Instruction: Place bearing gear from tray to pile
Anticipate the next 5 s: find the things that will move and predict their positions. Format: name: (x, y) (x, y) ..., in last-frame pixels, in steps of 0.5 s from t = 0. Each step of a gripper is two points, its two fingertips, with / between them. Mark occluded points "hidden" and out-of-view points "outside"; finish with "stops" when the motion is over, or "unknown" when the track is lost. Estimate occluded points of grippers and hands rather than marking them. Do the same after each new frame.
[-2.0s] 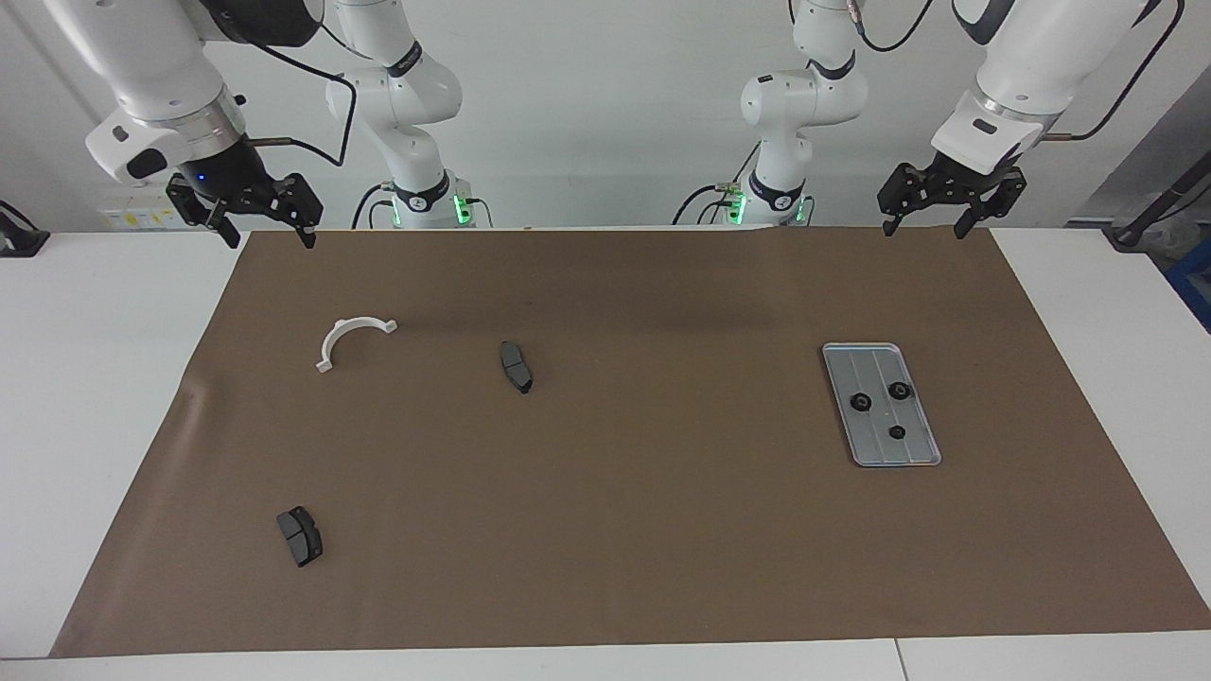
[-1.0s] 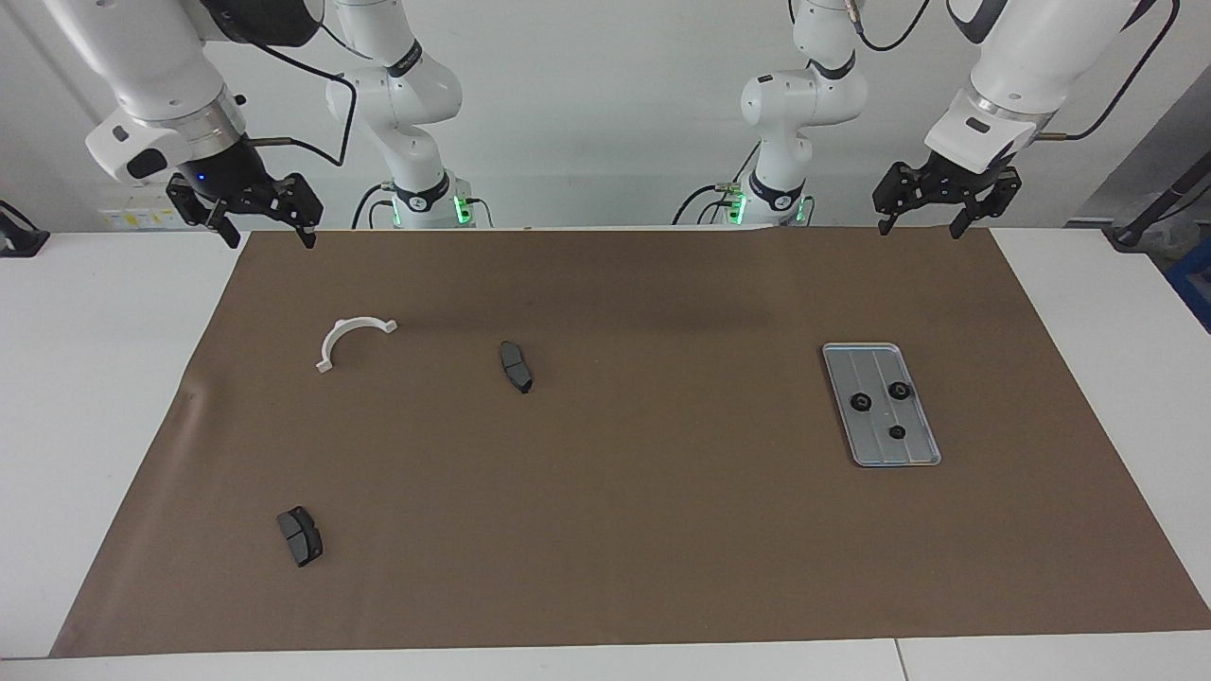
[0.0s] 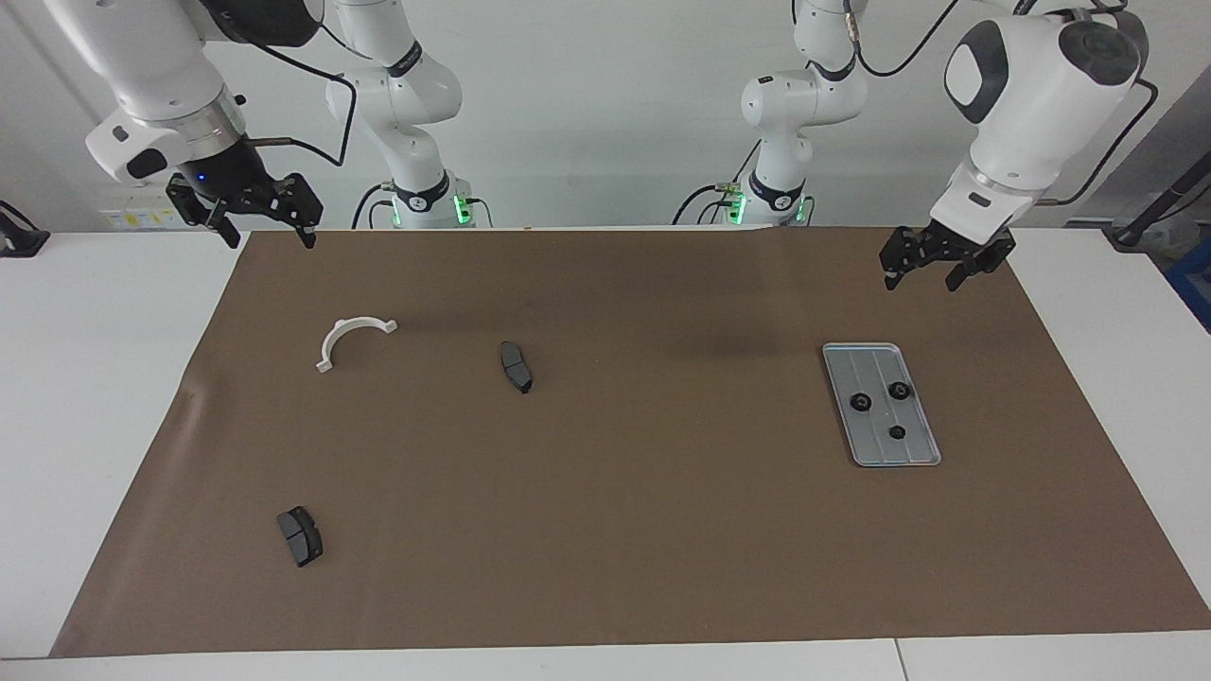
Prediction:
black bearing gear: (861, 401) (861, 401) (861, 401) (861, 401) (861, 401) (861, 401) (861, 401) (859, 401) (729, 388) (641, 371) (618, 397)
robot's left gripper: (892, 286)/(950, 286) (877, 363)/(919, 363) (858, 395)/(895, 394) (852, 405)/(884, 402) (852, 409)/(882, 406) (847, 409)/(875, 406) (852, 409)/(870, 407) (851, 407)/(869, 405) (722, 394)/(740, 389) (635, 376)/(653, 372) (601, 402)/(620, 399)

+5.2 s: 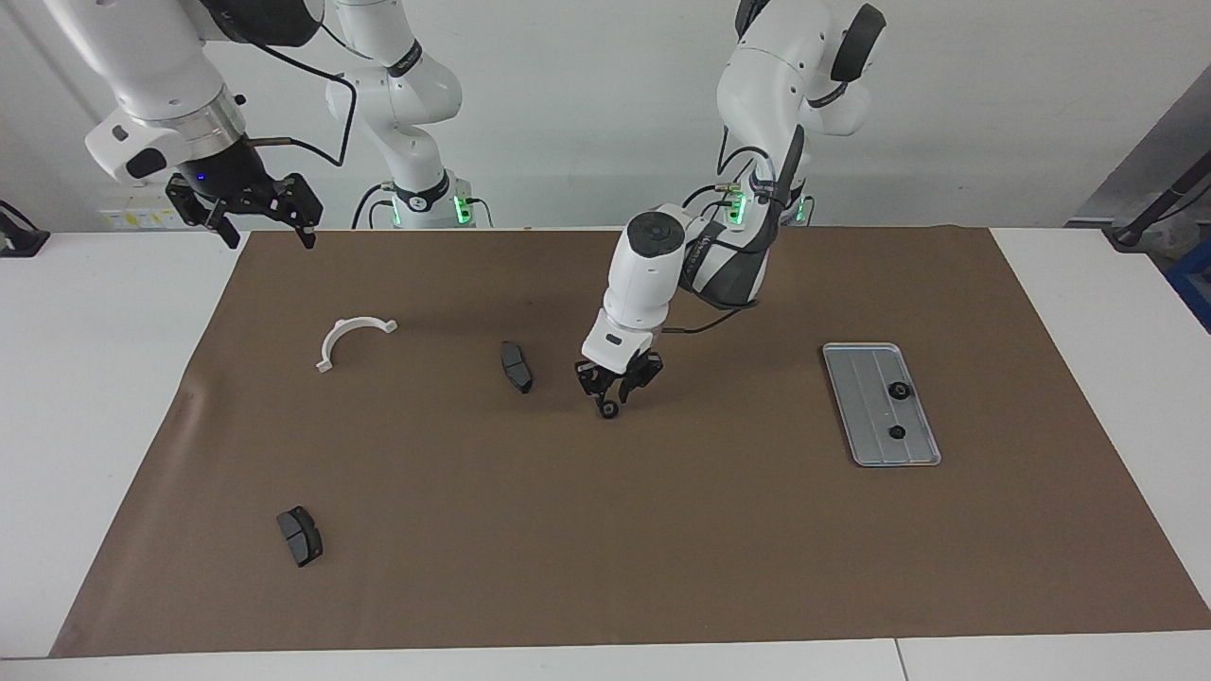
black bearing gear: (607, 409) (611, 411) (611, 411) (611, 411) (611, 411) (611, 411) (611, 411) (611, 411) (611, 411) (567, 408) (456, 419)
small black bearing gear: (897, 431) (897, 431) (897, 431) (897, 431) (897, 431) (897, 431) (897, 431) (897, 431) (897, 431) (821, 422) (707, 400)
robot's left gripper: (597, 404)/(619, 401) (606, 412)/(653, 404) (773, 429)/(817, 420) (879, 429)/(923, 428) (896, 432)/(934, 431) (887, 430)/(920, 428) (885, 433)/(911, 431) (891, 433)/(904, 432) (891, 432)/(904, 429) (821, 425)/(832, 421) (702, 402)/(713, 397)
robot's right gripper: (237, 243)/(307, 243) (240, 243)/(310, 243) (321, 283)/(389, 277) (497, 374)/(557, 375) (564, 396)/(618, 398) (578, 413)/(631, 414) (583, 415)/(631, 415) (593, 413)/(629, 412) (602, 413)/(621, 413) (579, 412)/(599, 412) (426, 415)/(449, 414)

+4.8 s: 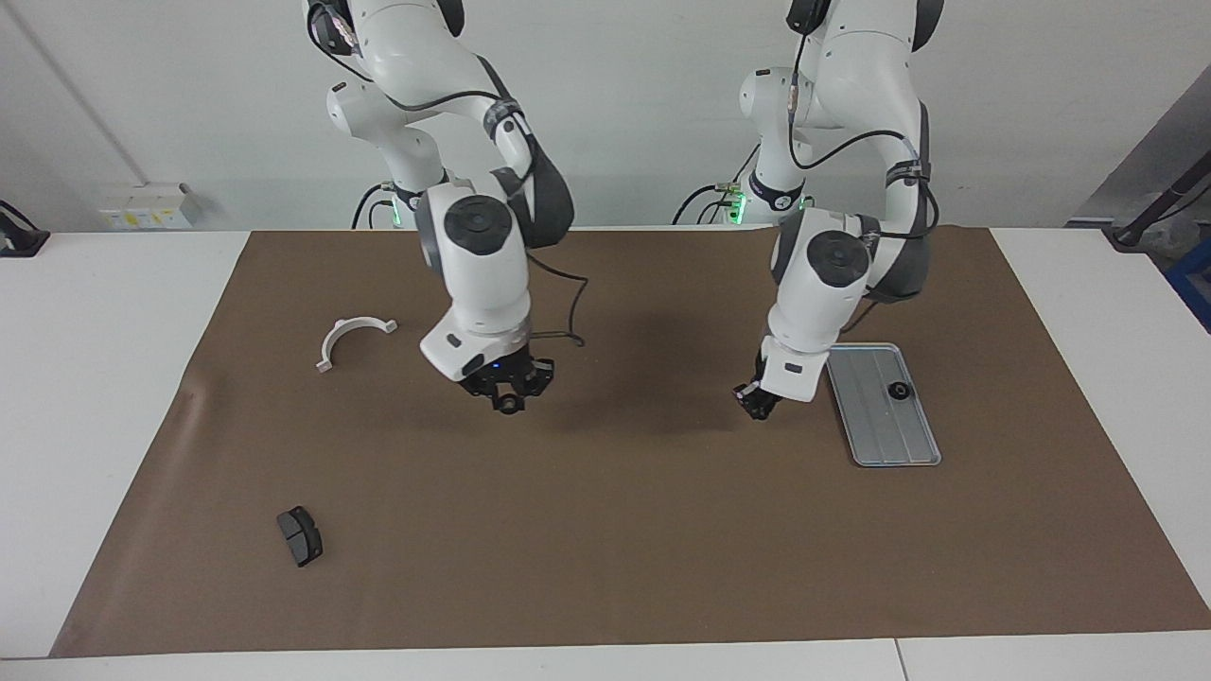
black bearing gear: (509, 405) (386, 437) (348, 454) stops
small black bearing gear: (757, 414) (640, 382) (598, 393) (588, 416) stops
robot's left gripper: (754, 416)/(766, 411) (636, 384)/(649, 380) (591, 395)/(604, 393) (556, 403)/(599, 399) (651, 426)/(696, 408) (785, 405)/(835, 391) (889, 405)/(939, 397) (891, 395)/(938, 387) (875, 393)/(919, 381) (870, 394)/(909, 379) (875, 395)/(901, 384)
robot's right gripper: (496, 406)/(518, 406) (377, 436)/(399, 435) (337, 455)/(358, 453) (340, 464)/(363, 462) (322, 448)/(380, 442) (436, 417)/(495, 414) (546, 424)/(600, 425) (562, 426)/(613, 426) (569, 425)/(603, 425) stops

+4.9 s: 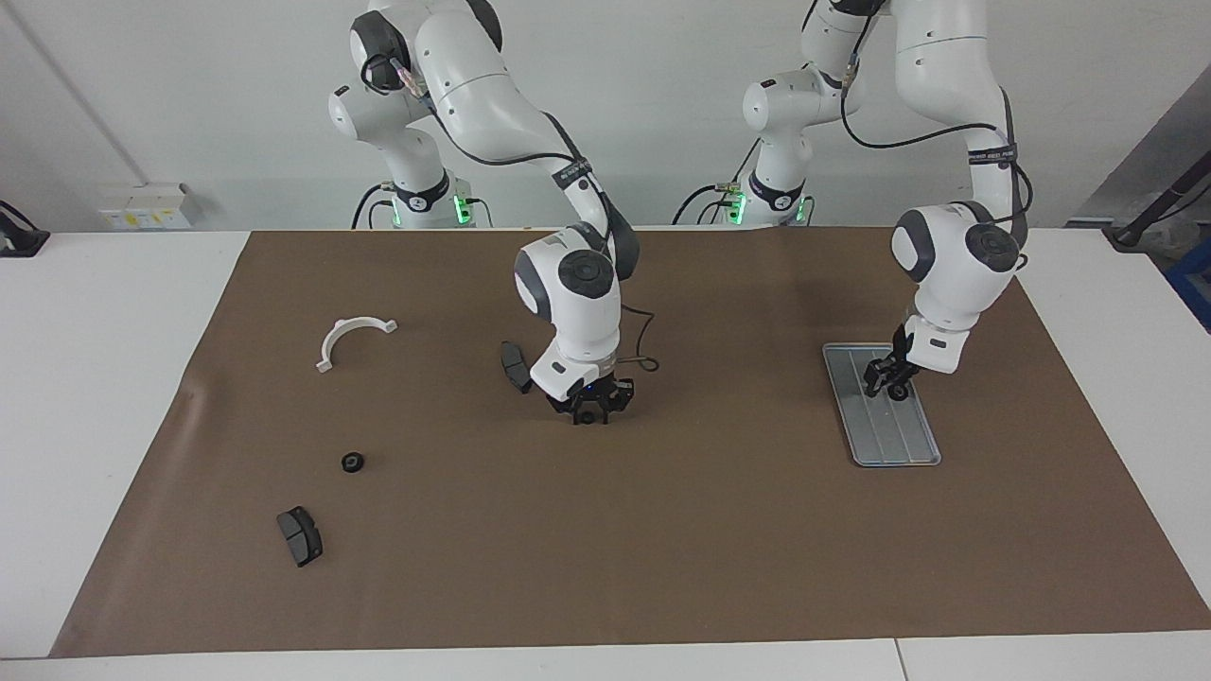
small black bearing gear: (588, 416) (588, 416) (585, 422) (452, 445) (399, 464) (407, 465) stops
black bearing gear: (899, 390) (897, 392) (897, 395) (893, 395) (893, 397) (893, 399) (889, 401) (842, 409) (700, 395) (607, 409) (600, 424)
robot's left gripper: (874, 395)/(902, 384) (878, 395)/(899, 386) (886, 400)/(908, 390) (886, 405)/(911, 395) (889, 407)/(912, 398) (890, 408)/(909, 400) (893, 408)/(908, 401) (842, 419)/(857, 411) (700, 403)/(714, 393) (601, 404)/(625, 396) (604, 424)/(648, 407)
robot's right gripper: (577, 421)/(604, 421) (582, 422)/(596, 422) (575, 426)/(589, 426) (439, 447)/(454, 447) (395, 466)/(409, 466) (399, 467)/(414, 467) (380, 458)/(432, 456) (357, 413)/(419, 410) (399, 378)/(462, 376) (445, 383)/(505, 381) (449, 387)/(508, 384)

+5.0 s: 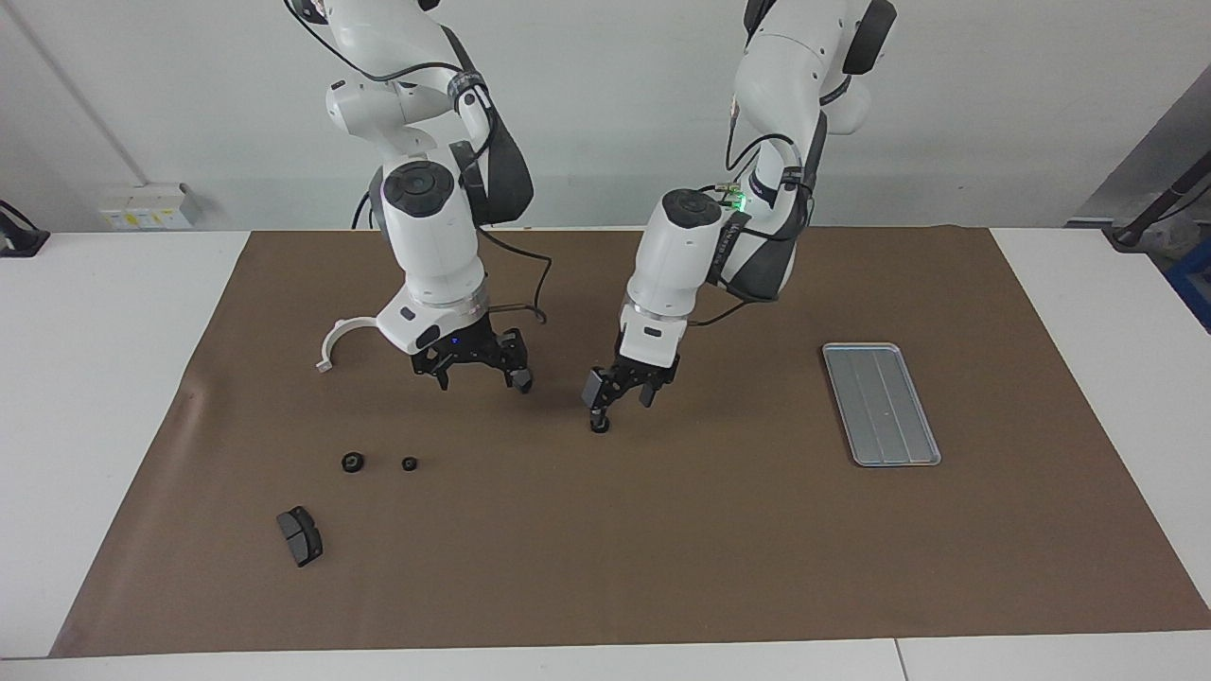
black bearing gear: (600, 424) (600, 424) (600, 424) (600, 424) (600, 424) (600, 424) (598, 422) (594, 420) (469, 416) (403, 399) (399, 395)
robot's left gripper: (604, 424)/(648, 407) (772, 397)/(824, 385) (907, 346)/(966, 344) (926, 268)/(992, 267) (925, 263)/(991, 261) (925, 277)/(988, 274) (919, 274)/(981, 271) (916, 272)/(978, 269) (916, 272)/(978, 269) (916, 272)/(978, 269) (892, 271)/(955, 271)
robot's right gripper: (449, 387)/(508, 384) (526, 409)/(581, 407) (573, 428)/(625, 426) (579, 430)/(615, 429) (581, 430)/(614, 429) (582, 429)/(614, 428) (587, 427)/(609, 426) (584, 425)/(603, 425) (455, 419)/(477, 418) (393, 403)/(413, 400) (390, 400)/(409, 396)

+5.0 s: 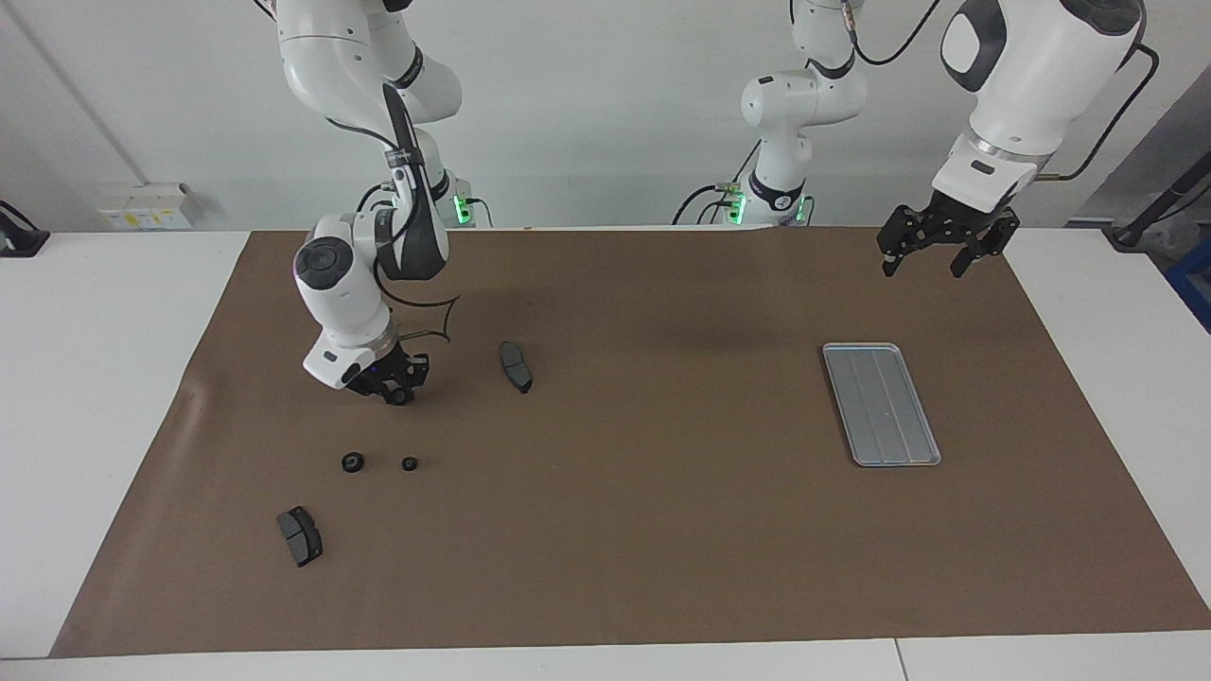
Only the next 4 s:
robot's right gripper: (390, 400)/(409, 396) (373, 399)/(421, 396) (342, 387)/(399, 391) (289, 303)/(353, 306) (254, 283)/(317, 286) (231, 243)/(299, 245) (243, 244)/(312, 245) stops

